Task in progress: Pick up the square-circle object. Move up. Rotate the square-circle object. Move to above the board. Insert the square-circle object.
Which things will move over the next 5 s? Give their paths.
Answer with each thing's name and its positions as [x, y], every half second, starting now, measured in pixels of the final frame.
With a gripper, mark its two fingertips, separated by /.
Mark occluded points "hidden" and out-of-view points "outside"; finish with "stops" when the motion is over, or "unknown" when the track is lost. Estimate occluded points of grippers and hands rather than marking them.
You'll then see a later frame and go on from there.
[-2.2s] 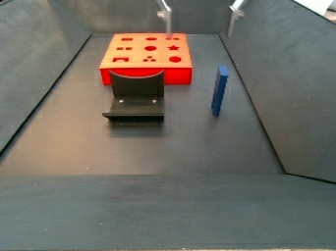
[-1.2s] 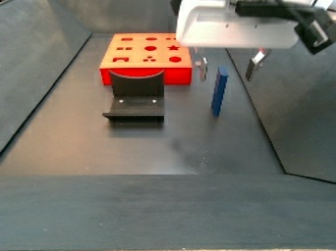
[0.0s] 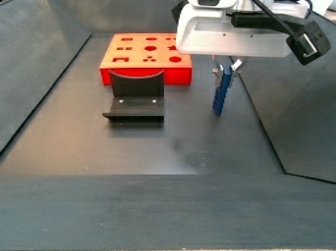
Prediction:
blue two-pronged square-circle peg: [222, 90] [222, 74] [221, 59] [221, 40] [220, 14] [220, 10] [221, 11] [221, 11] [223, 11] [224, 12] [224, 20]
gripper: [214, 84]/[231, 85] [216, 85]/[234, 86] [218, 64]/[237, 65] [209, 31]/[229, 33] outside outside/[233, 2] outside/[232, 3] outside/[229, 3] outside/[227, 4] outside/[225, 4] [219, 10]/[224, 16]

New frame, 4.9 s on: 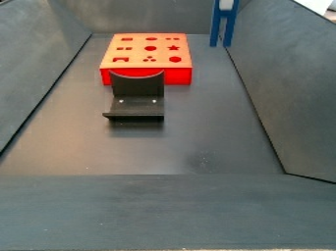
blue two-pronged square-circle peg: [225, 15] [220, 43] [216, 61] [214, 76] [212, 85] stops
gripper: [220, 3]/[225, 9] [215, 35]/[219, 43] [211, 60]/[214, 68] [209, 75]/[212, 84] [207, 70]/[213, 89] [209, 49]/[217, 67] [208, 41]/[224, 59] [202, 42]/[230, 57] [198, 44]/[235, 55] [195, 46]/[237, 53] [195, 49]/[236, 50]

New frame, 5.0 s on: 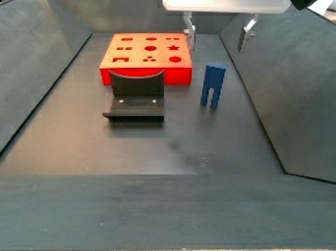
blue two-pronged square-circle peg: [213, 85] [213, 85] [212, 85] [216, 60] [221, 34] [224, 14] hidden hidden hidden hidden hidden
gripper: [195, 49]/[236, 50] [195, 65]/[234, 65] [200, 82]/[223, 82] [205, 69]/[222, 69] [209, 39]/[228, 38] [213, 4]/[235, 3] outside outside outside outside outside

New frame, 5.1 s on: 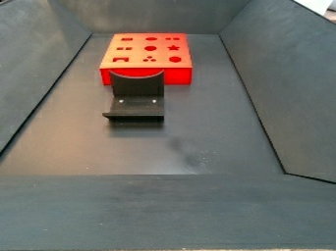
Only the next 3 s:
blue two-pronged square-circle peg: hidden [170, 0] [171, 4] [173, 12] [175, 18] [176, 20] [175, 22]
gripper: outside outside outside [166, 9]/[177, 8] [168, 17]/[179, 15] stops

